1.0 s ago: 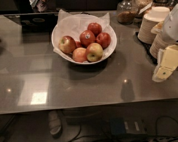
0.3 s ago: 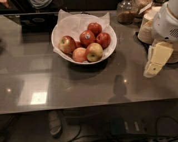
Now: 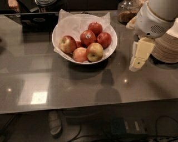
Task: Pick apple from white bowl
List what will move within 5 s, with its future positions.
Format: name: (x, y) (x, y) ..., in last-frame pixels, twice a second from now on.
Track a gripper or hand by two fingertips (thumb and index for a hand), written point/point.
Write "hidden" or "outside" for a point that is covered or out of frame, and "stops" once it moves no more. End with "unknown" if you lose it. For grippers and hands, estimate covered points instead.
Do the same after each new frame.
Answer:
robot gripper with yellow fingers: (133, 69)/(127, 26) (120, 64)/(113, 23) (119, 63)/(112, 23) (107, 58)/(98, 19) (96, 52)/(84, 14) (86, 48)/(74, 13) (80, 47)/(69, 16) (76, 48)/(69, 21) (75, 49)/(68, 25) (73, 51)/(66, 27) (71, 53)/(64, 30)
human hand on the left: (19, 8)/(19, 12) (33, 8)/(30, 11) (38, 11)/(33, 14) (35, 9)/(30, 13) (32, 7)/(28, 12) (30, 6)/(27, 11) outside outside (36, 12)/(33, 13) (33, 10)/(29, 12) (15, 4)/(13, 8)
human hand on the right: outside outside (38, 12)/(40, 14) (50, 8)/(52, 10) (62, 4)/(63, 6) (70, 2)/(71, 3) outside outside (53, 12)/(55, 13) (52, 10)/(53, 12) (45, 4)/(46, 6)

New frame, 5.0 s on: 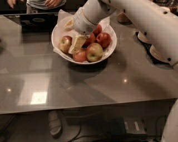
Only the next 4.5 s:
red-yellow apple: (67, 45) (67, 45) (67, 45) (67, 45) (67, 44) (67, 36) (67, 27) (79, 19) (96, 13) (103, 14)
robot gripper with yellow fingers: (71, 53)/(64, 30) (70, 53)/(64, 30) (68, 54)/(61, 33) (67, 54)/(60, 35) (66, 54)/(60, 37) (66, 46)/(60, 28) (66, 38)/(59, 19) (76, 31)/(70, 9) (92, 27)/(88, 4) (98, 29)/(96, 4)
human hand on the right: (45, 4)/(46, 6) (49, 9)/(51, 12) (49, 11)/(51, 12) (47, 11)/(50, 13) (45, 12)/(48, 13) (47, 12)/(49, 13) (49, 12)/(51, 13) (54, 12)/(56, 14) outside (57, 12)/(59, 13)

